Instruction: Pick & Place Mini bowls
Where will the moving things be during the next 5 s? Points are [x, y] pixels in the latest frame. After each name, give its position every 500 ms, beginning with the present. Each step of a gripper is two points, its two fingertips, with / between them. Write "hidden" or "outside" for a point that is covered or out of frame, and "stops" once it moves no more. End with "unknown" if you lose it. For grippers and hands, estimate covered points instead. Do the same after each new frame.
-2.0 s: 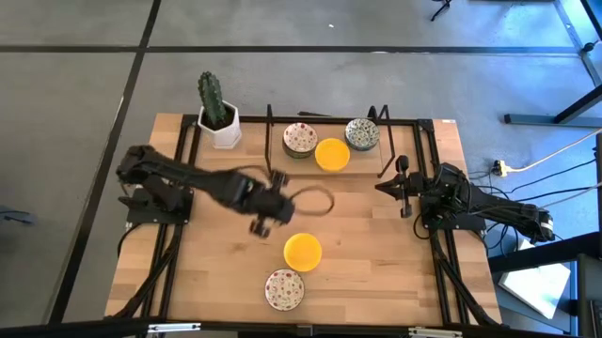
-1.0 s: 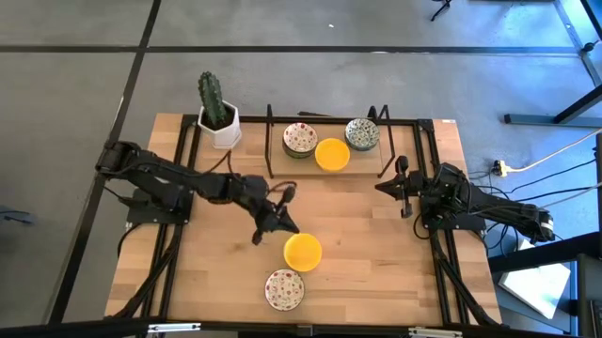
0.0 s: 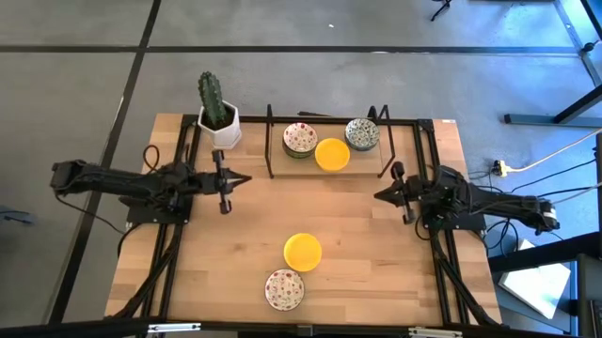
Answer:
yellow mini bowl: [302, 253] [302, 253] [302, 253] [302, 253] [302, 253] [307, 252] [315, 239] [340, 216] [361, 201] [363, 187] [338, 163]
robot's left gripper: [252, 178]/[252, 178] [243, 166]/[243, 166] [232, 172]/[232, 172] [237, 181]/[237, 181] stops
robot's right gripper: [375, 196]/[374, 195] [371, 214]/[370, 213] [334, 233]/[334, 232] [308, 245]/[306, 238] [303, 242]/[300, 231] [302, 241]/[300, 235] [306, 224]/[306, 224] [335, 191]/[335, 191] [367, 184]/[367, 184] [367, 172]/[367, 172] [344, 145]/[344, 145]

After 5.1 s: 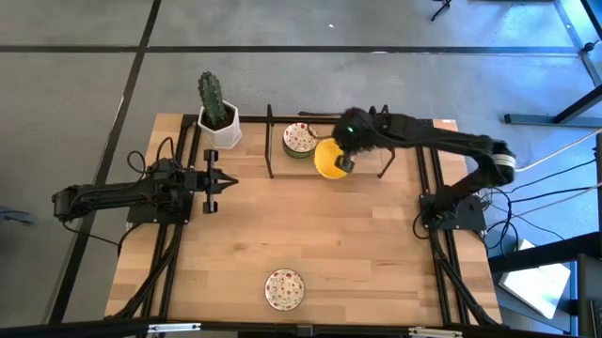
robot's left gripper: [239, 182]/[239, 182] [239, 182]/[239, 182] [239, 182]/[239, 182] [239, 182]/[239, 182] [239, 182]/[239, 182] [239, 182]/[239, 183] [240, 174]/[240, 174] [252, 201]/[252, 201] [283, 238]/[283, 238] [291, 266]/[287, 276] [290, 265]/[284, 282]
robot's right gripper: [338, 142]/[338, 142] [336, 138]/[336, 138] [336, 139]/[336, 139] [335, 141]/[337, 137] [325, 145]/[326, 140] [376, 185]/[376, 184] [391, 192]/[391, 192] [384, 195]/[384, 194] stops

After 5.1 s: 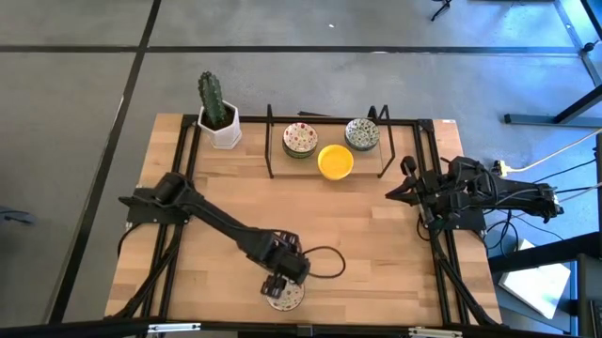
red floral mini bowl: [284, 289] [284, 289] [284, 289] [279, 281] [276, 269] [278, 240] [280, 211] [284, 181] [298, 148] [303, 136] [302, 136]
robot's left gripper: [292, 261]/[285, 280] [290, 257]/[285, 276] [290, 257]/[284, 275] [289, 262]/[286, 269] [287, 255]/[286, 256] [265, 218]/[265, 218] [258, 210]/[258, 210] [283, 157]/[283, 158] [297, 119]/[297, 119] stops

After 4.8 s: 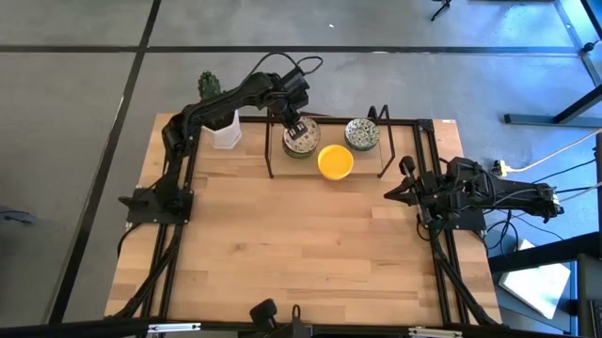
robot's left gripper: [295, 122]/[295, 123] [294, 124]/[294, 124] [295, 125]/[295, 125] [295, 124]/[296, 126] [296, 113]/[299, 120] [302, 119]/[304, 127] [310, 124]/[310, 124] [296, 119]/[296, 119] [312, 132]/[312, 132] [308, 138]/[308, 138] [310, 143]/[311, 143]

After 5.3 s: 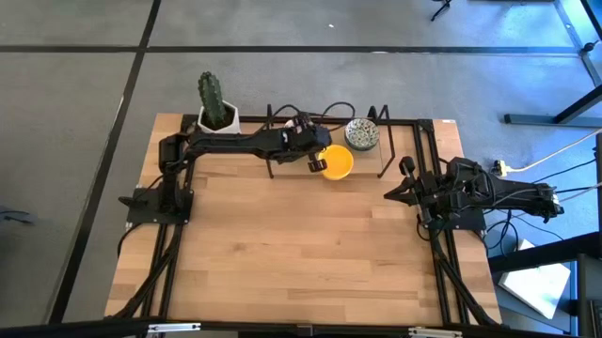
robot's left gripper: [321, 136]/[321, 136] [319, 127]/[319, 127] [317, 129]/[317, 129] [317, 130]/[317, 130] [305, 123]/[305, 123] [264, 139]/[264, 139] [223, 159]/[223, 159] [233, 185]/[233, 185] [234, 198]/[234, 198] [238, 195]/[238, 195] [239, 196]/[239, 196]
robot's right gripper: [383, 197]/[382, 196] [383, 197]/[382, 196] [383, 197]/[382, 196] [383, 197]/[382, 196] [383, 197]/[382, 196] [384, 191]/[384, 191] [391, 186]/[391, 186] [387, 185]/[387, 185] [382, 184]/[382, 183] stops

